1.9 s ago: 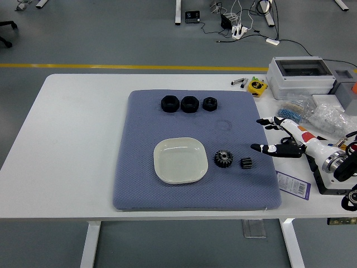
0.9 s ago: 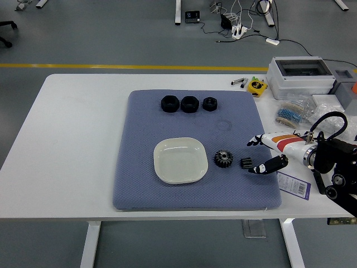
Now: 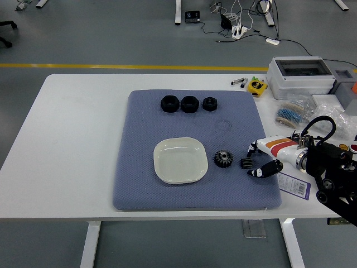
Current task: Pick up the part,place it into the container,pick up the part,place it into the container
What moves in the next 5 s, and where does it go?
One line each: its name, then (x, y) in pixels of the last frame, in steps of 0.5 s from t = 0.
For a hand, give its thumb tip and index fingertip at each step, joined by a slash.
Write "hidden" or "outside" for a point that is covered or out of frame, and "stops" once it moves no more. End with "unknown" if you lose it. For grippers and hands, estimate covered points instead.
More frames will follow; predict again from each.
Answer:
small black gear: (246, 163) (246, 163) (247, 163) (245, 162) (226, 153) (187, 155) (168, 161) (165, 162) stops
five-fingered robot hand: (248, 173)/(248, 156) (245, 170)/(247, 157) (246, 169)/(248, 158) (245, 167)/(247, 156) (225, 159)/(228, 146) (187, 162)/(189, 148) (170, 167)/(167, 146) (183, 160)/(175, 127) (222, 159)/(214, 128) (235, 171)/(230, 143) (228, 171)/(222, 145)

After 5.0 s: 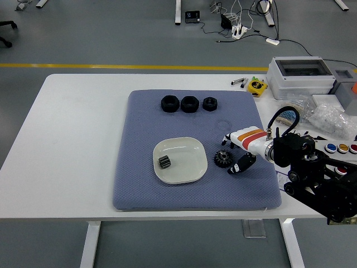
large black gear: (224, 159) (223, 159) (219, 160) (219, 152) (226, 137) (197, 144) (183, 159) (185, 162) (184, 161) (184, 165) (184, 165)
five-fingered robot hand: (228, 171)/(222, 145) (228, 169)/(223, 151) (224, 170)/(219, 151) (224, 162)/(220, 144) (229, 147)/(229, 128) (201, 155)/(198, 135) (189, 169)/(183, 150) (190, 172)/(185, 154) (187, 170)/(185, 153) (190, 164)/(185, 141) (185, 128)/(192, 101)

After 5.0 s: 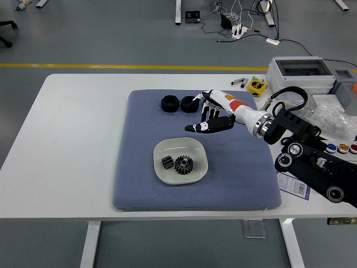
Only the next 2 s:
five-fingered robot hand: (185, 128)/(192, 101) (214, 84)/(209, 68) (277, 69)/(247, 70) (301, 83)/(270, 85) (308, 85)/(279, 86)

